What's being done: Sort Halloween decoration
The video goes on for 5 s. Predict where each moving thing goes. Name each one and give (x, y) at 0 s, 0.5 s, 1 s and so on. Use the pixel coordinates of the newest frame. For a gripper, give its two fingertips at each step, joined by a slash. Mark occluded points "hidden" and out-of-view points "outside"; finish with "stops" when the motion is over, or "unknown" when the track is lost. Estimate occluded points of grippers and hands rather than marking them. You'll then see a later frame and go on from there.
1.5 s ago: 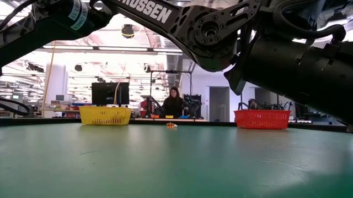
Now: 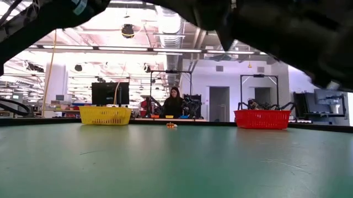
small pink decoration: hidden hidden (206, 54) (132, 76) (114, 94) (112, 101) hidden hidden hidden hidden hidden
robot's left gripper: outside (307, 118)/(306, 118) (211, 48)/(210, 47) (134, 69)/(133, 69) (112, 89)/(113, 89) (109, 98)/(110, 99) (106, 94)/(109, 96) (133, 43)/(133, 36) (124, 44)/(120, 36) (117, 61)/(111, 56) (117, 60)/(111, 54)
robot's right gripper: (262, 8)/(258, 19) (268, 8)/(262, 21) (265, 17)/(261, 28) (249, 30)/(249, 39) (239, 25)/(240, 36) (241, 27)/(241, 38) (241, 20)/(240, 33) (296, 57)/(301, 68) outside outside outside

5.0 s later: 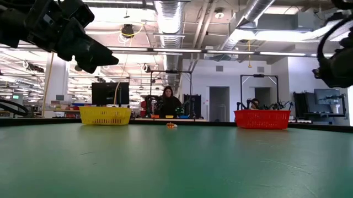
robot's left gripper: (117, 60)/(111, 54) (118, 58)/(112, 52) (118, 59)/(112, 52) (117, 60)/(112, 54) (114, 63)/(108, 59) (100, 60)/(94, 55) (101, 57)/(95, 51) (80, 68)/(73, 61) (17, 108)/(5, 107) (5, 109)/outside outside
robot's right gripper: outside outside outside (178, 59)/(178, 60) outside outside outside (176, 2)/(174, 9) (221, 24)/(219, 30) (250, 47)/(248, 51) (255, 57)/(253, 60)

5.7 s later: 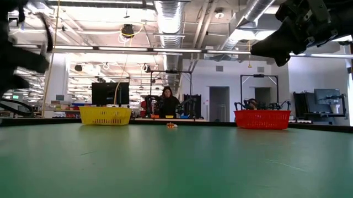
robot's left gripper: outside outside outside outside (116, 63)/(115, 59) (172, 104)/(174, 103) (169, 123)/(173, 123) (168, 125)/(170, 125) (169, 125)/(172, 126) stops
robot's right gripper: (252, 48)/(250, 52) (251, 47)/(250, 51) (252, 47)/(250, 52) (252, 47)/(250, 52) (251, 44)/(249, 49) (249, 42)/(248, 47) (251, 49)/(249, 53) (250, 49)/(248, 53) (250, 48)/(248, 52) (248, 40)/(246, 45) (247, 39)/(246, 44)

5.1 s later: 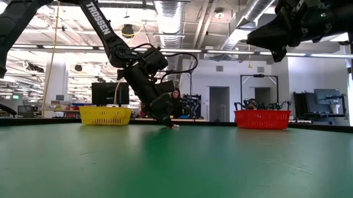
small orange decoration: (171, 126) (171, 126) (167, 124) (222, 86) (235, 96) hidden hidden hidden hidden hidden hidden
robot's left gripper: (168, 128)/(170, 128) (166, 130)/(168, 130) (165, 127)/(166, 127) (199, 88)/(201, 87) (238, 93)/(241, 91) (245, 100)/(249, 98) (236, 96)/(243, 95) (172, 97)/(173, 94) (179, 117)/(177, 118) (181, 119)/(177, 120) (174, 124)/(170, 126)
robot's right gripper: (247, 37)/(246, 43) (248, 33)/(246, 38) (251, 24)/(248, 30) (251, 24)/(248, 30) (249, 18)/(246, 25) (250, 18)/(247, 24) (250, 18)/(247, 24) (247, 35)/(245, 40) (241, 53)/(240, 57) stops

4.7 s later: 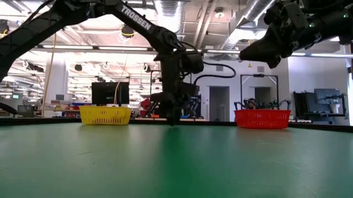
small white decoration: hidden (172, 125) (172, 125) (172, 125) (169, 125) (165, 125) (164, 125) (179, 126) (191, 127) stops
robot's left gripper: (176, 125)/(172, 127) (172, 125)/(167, 127) (172, 125)/(168, 127) (174, 125)/(170, 126) (175, 125)/(171, 126) (174, 125)/(172, 126) (167, 116)/(164, 117) (168, 124)/(164, 125) (171, 116)/(167, 118) (196, 119)/(191, 121) (194, 132)/(190, 134)
robot's right gripper: (240, 55)/(239, 58) (240, 55)/(239, 58) (240, 54)/(239, 58) (239, 52)/(239, 56) (239, 52)/(239, 56) (239, 49)/(238, 53) (239, 49)/(238, 53) (239, 49)/(238, 54) (239, 50)/(238, 54) (239, 47)/(238, 52) (239, 43)/(238, 48)

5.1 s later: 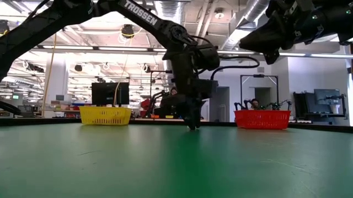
small white decoration: (191, 127) (188, 127) (198, 128) (208, 129) (210, 129) (210, 129) hidden hidden hidden hidden hidden
robot's left gripper: (190, 137)/(186, 138) (193, 134)/(192, 135) (195, 132)/(195, 132) (202, 104)/(202, 104) (211, 120)/(211, 120) (211, 130)/(214, 132) (207, 135)/(207, 135) (195, 117)/(195, 117) (163, 66)/(163, 66) outside outside

